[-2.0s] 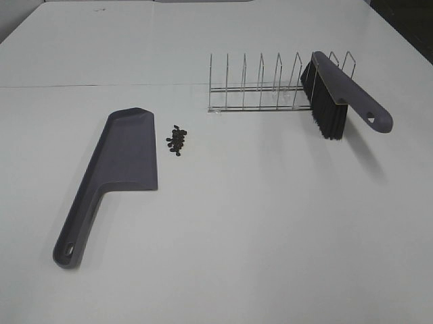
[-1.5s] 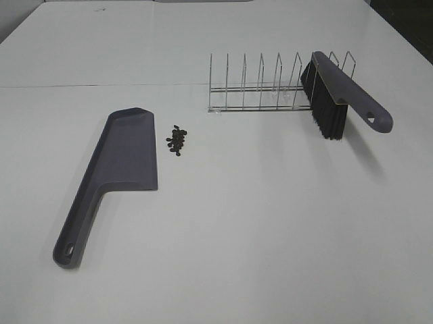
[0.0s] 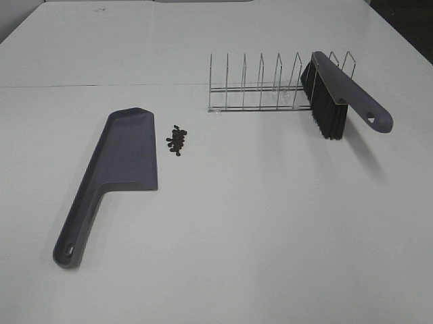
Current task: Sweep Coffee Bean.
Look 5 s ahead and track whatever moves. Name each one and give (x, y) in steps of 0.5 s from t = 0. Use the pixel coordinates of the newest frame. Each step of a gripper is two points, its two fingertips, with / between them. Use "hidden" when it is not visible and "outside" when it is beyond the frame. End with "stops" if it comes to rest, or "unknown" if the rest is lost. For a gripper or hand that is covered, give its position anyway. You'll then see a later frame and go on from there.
left gripper: outside outside outside outside outside outside outside (1, 175)/(30, 171) (19, 193)/(77, 190) (38, 210)/(92, 208) (51, 220)/(102, 221)

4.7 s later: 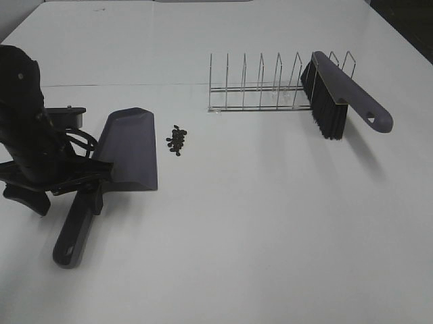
grey dustpan: (114, 173) (114, 173) (112, 173) (103, 159) (100, 153) (101, 153) (103, 153) (97, 161) (101, 175) stops
left gripper: (45, 215)/(97, 214) (54, 222)/(103, 224) (66, 219)/(90, 223) (56, 203)/(81, 206) (51, 196)/(78, 198) (51, 192)/(78, 195) (51, 189)/(78, 192) (45, 199)/(73, 203) (50, 218)/(76, 222) (53, 222)/(78, 225) (53, 221)/(78, 225)

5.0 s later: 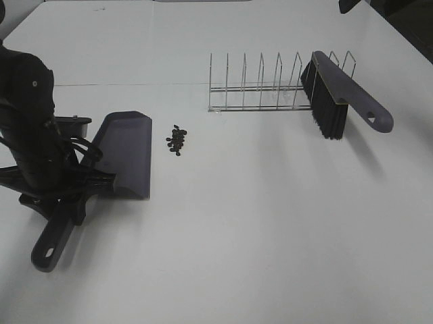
grey dustpan: (104, 176) (104, 176) (104, 176) (104, 176) (104, 176) (104, 176) (103, 158) (100, 127) (99, 142) (109, 173) (122, 177)
grey hand brush with black bristles: (340, 97) (340, 97) (340, 97) (340, 97) (343, 96) (345, 84) (365, 29) (372, 21) (363, 65) (324, 106) (290, 136)
left gripper: (53, 221)/(78, 225) (53, 221)/(78, 225) (53, 221)/(78, 225) (53, 221)/(78, 225) (52, 221)/(78, 225) (52, 221)/(77, 224) (51, 204)/(78, 207) (48, 174)/(76, 178) (47, 188)/(74, 192) (57, 217)/(83, 221) (71, 223)/(97, 227)
right gripper: (342, 13)/(386, 15) (332, 41)/(365, 40) (325, 66)/(353, 64) (325, 80)/(352, 78) (326, 90)/(350, 87) (328, 82)/(351, 78) (348, 23)/(374, 20) (355, 13)/(384, 12) (341, 58)/(371, 53) (296, 102)/(324, 97) (264, 133)/(287, 128)

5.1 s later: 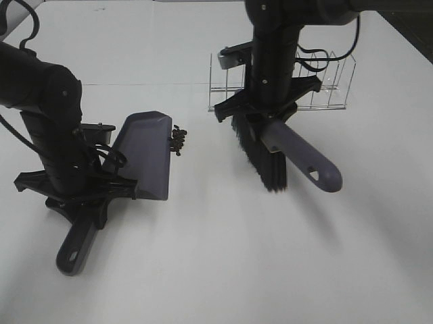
grey dustpan: (125, 178) (125, 178) (125, 178) (126, 178) (126, 178) (126, 178) (128, 169) (131, 156) (131, 158) stops
grey hand brush with black bristles: (281, 144) (198, 154) (179, 125) (223, 75) (292, 62) (367, 81) (380, 92) (363, 99) (357, 97) stops
pile of dark coffee beans: (177, 140) hidden (126, 157) (126, 157) (126, 157) (126, 157) (128, 149) (130, 136) (130, 138) stops
left gripper: (75, 225)/(101, 228) (75, 225)/(101, 228) (75, 225)/(101, 228) (75, 225)/(101, 228) (75, 225)/(101, 228) (75, 225)/(101, 228) (77, 216)/(104, 219) (80, 203)/(108, 207) stops
right gripper: (256, 142)/(277, 136) (174, 153)/(196, 148) (156, 127)/(180, 120) (198, 75)/(224, 68) (267, 58)/(295, 52) (346, 77)/(374, 72) (360, 89)/(387, 85) (343, 97)/(367, 92) (339, 95)/(362, 91) stops

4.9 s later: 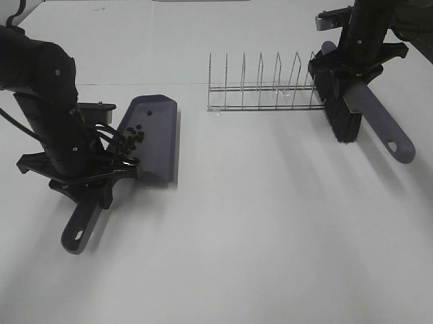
grey hand brush with black bristles: (357, 101) (355, 85) (370, 106) (380, 119) (377, 127) (371, 129) (364, 125) (354, 115) (348, 108) (342, 101) (340, 99)
pile of dark coffee beans: (130, 140) (130, 141) (131, 142) (132, 142) (134, 143) (135, 145) (136, 147) stops
left gripper: (79, 205)/(106, 209) (79, 205)/(106, 209) (79, 205)/(106, 209) (79, 204)/(106, 209) (79, 204)/(106, 208) (79, 204)/(106, 208) (78, 204)/(106, 209) (78, 204)/(106, 209) (78, 204)/(106, 209) (78, 204)/(106, 209) (75, 186)/(110, 191)
right gripper: (338, 98)/(361, 93) (334, 81)/(359, 77) (348, 101)/(375, 95) (355, 114)/(382, 108) (352, 125)/(378, 119) (348, 127)/(373, 121) (343, 123)/(367, 117) (335, 110)/(364, 104) (331, 98)/(369, 91) (326, 86)/(374, 79) (323, 70)/(374, 64)

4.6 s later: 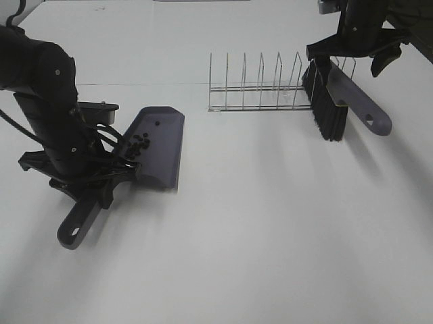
grey dustpan: (132, 165) (137, 164) (142, 164) (145, 164) stops
pile of dark coffee beans: (136, 148) (139, 149) (142, 151) stops
left gripper: (78, 204)/(106, 209) (74, 182)/(111, 186) (70, 159)/(116, 164) (66, 142)/(120, 146) outside outside outside outside outside outside outside
right gripper: (325, 84)/(375, 76) (322, 67)/(373, 61) (319, 50)/(372, 45) (326, 47)/(377, 44) (370, 98)/(411, 97) (400, 132)/(432, 132) outside outside outside outside outside

